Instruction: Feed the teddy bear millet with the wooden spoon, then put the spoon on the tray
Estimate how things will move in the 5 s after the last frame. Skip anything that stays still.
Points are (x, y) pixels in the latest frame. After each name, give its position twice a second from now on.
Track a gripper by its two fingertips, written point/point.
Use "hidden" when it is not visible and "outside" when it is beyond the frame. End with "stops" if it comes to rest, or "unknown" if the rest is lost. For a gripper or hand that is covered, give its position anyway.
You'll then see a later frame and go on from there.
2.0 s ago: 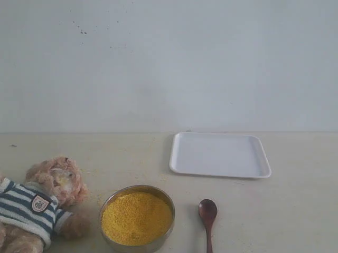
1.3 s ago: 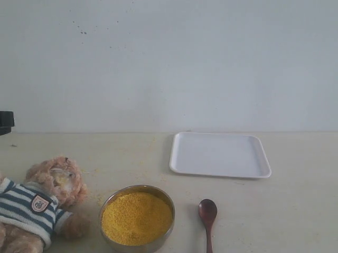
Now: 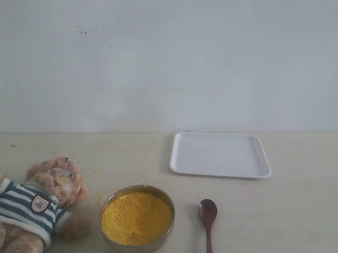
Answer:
teddy bear in striped sweater: (38, 211) (38, 211) (39, 201) (43, 177) (45, 163) (48, 154) (49, 150) stops
dark wooden spoon: (208, 226) (208, 226) (208, 226) (208, 226) (208, 226) (208, 226) (220, 214) (240, 195) (250, 185) (224, 212) (230, 219)
robot's left gripper: outside outside/(39, 214) (25, 216)/(43, 208) (37, 180)/(51, 167) (64, 163)/(71, 153) (63, 157)/(70, 147) (63, 157)/(70, 147) (65, 158)/(72, 148) (65, 158)/(71, 148) (62, 158)/(69, 146) (62, 159)/(69, 147)
robot's right gripper: outside outside outside outside outside (248, 189)/(250, 188) outside/(218, 246) outside (254, 181)/(261, 178) (234, 244)/(239, 236) (249, 235)/(254, 227)

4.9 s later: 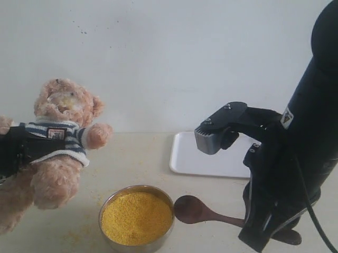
teddy bear in striped sweater: (48, 150) (48, 150) (43, 163) (43, 163) (44, 166) (46, 179) (48, 206) (49, 212) (48, 211) (44, 200) (39, 187)
dark wooden spoon: (230, 220) (228, 215) (160, 189) (154, 208) (148, 208) (148, 179) (163, 160) (149, 141) (107, 169) (116, 187) (138, 200)
robot's left gripper: (62, 159)/(69, 147) (62, 159)/(69, 147) (48, 166)/(60, 160) (48, 166)/(60, 160) (48, 167)/(60, 160) (52, 193)/(64, 179) (37, 244)/(53, 229) (38, 245)/(54, 230) (39, 242)/(54, 227) (39, 242)/(54, 227) (27, 193)/(43, 179)
robot's right gripper: (250, 236)/(254, 228) (247, 232)/(252, 224) (170, 198)/(175, 191) (166, 221)/(170, 214) (158, 218)/(163, 214) (159, 189)/(165, 186) (175, 162)/(181, 158) (180, 174)/(185, 174) (112, 187)/(118, 180) (131, 181)/(134, 171) (183, 201)/(188, 193)

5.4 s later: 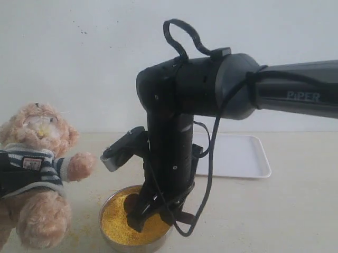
teddy bear in striped sweater: (36, 177) (36, 177) (36, 180) (40, 196) (43, 207) (42, 208) (42, 208) (42, 209) (42, 208) (41, 205) (40, 204)
dark wooden spoon: (157, 210) (160, 212) (162, 208) (158, 186) (137, 165) (99, 160) (88, 161) (136, 151) (166, 163) (164, 197) (172, 200)
robot's left gripper: (29, 192)/(44, 178) (29, 192)/(44, 178) (29, 195)/(45, 182) (29, 221)/(46, 208) (32, 240)/(49, 224) (32, 241)/(48, 224) (31, 240)/(48, 224) (31, 239)/(48, 224) (30, 239)/(47, 224) (30, 234)/(47, 219) (31, 232)/(47, 217)
robot's right gripper: (166, 219)/(171, 212) (168, 234)/(174, 228) (179, 214)/(184, 209) (170, 195)/(175, 192) (141, 181)/(147, 179) (101, 177)/(107, 173) (106, 180)/(111, 171) (139, 164)/(144, 155) (198, 205)/(202, 199) (177, 222)/(180, 214) (185, 203)/(190, 200)

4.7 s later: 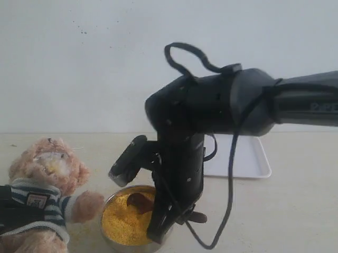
teddy bear in striped sweater: (40, 204) (40, 204) (40, 204) (40, 204) (39, 203) (37, 200) (41, 211) (49, 232) (49, 230) (49, 228) (49, 222)
dark wooden spoon: (164, 210) (178, 194) (182, 181) (182, 180) (176, 189) (165, 205) (164, 193) (151, 163) (87, 188) (110, 166) (164, 115)
robot's left gripper: (30, 233)/(47, 218) (31, 232)/(47, 217) (31, 233)/(47, 217) (31, 233)/(47, 217) (27, 232)/(44, 216) (24, 229)/(42, 213) (29, 236)/(47, 222) outside outside outside outside/(54, 245)
robot's right gripper: (178, 221)/(182, 213) (189, 207)/(194, 202) (195, 192)/(198, 185) (195, 194)/(198, 186) (193, 188)/(196, 181) (166, 232)/(170, 225) (178, 195)/(183, 192) (163, 176)/(169, 174) (108, 202)/(113, 194) (126, 208)/(128, 198) (189, 140)/(195, 133)

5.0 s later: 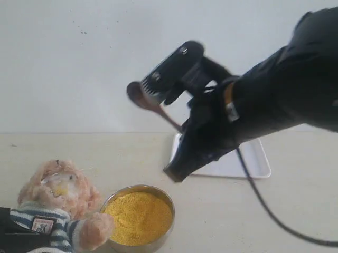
teddy bear in striped sweater: (49, 222) (38, 193) (46, 184) (47, 184) (48, 184) (49, 183) (49, 183) (49, 182) (49, 182) (58, 190) (56, 191)
dark wooden spoon: (164, 115) (229, 116) (221, 140) (220, 144) (219, 147) (218, 150) stops
robot's left gripper: outside/(54, 245) (32, 214)/(47, 198) (52, 202)/(62, 186) (52, 202)/(63, 186) (52, 200)/(63, 187) (52, 200)/(63, 188) (53, 199)/(64, 187) (53, 198)/(64, 187) (53, 198)/(64, 188) (66, 203)/(76, 196) (54, 191)/(71, 181)
robot's right gripper: (189, 140)/(195, 133) (236, 135)/(243, 132) (225, 154)/(230, 153) (224, 168)/(235, 163) outside outside outside outside outside stops

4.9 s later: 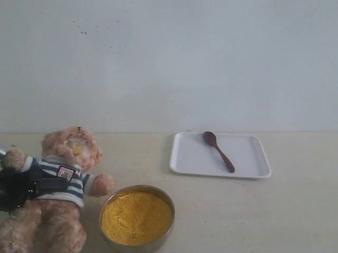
teddy bear in striped sweater: (56, 191) (57, 192) (63, 194) stops
robot's left gripper: (53, 197)/(71, 186) (52, 192)/(70, 182) (50, 196)/(76, 177) outside/(27, 149) outside outside outside outside outside outside outside

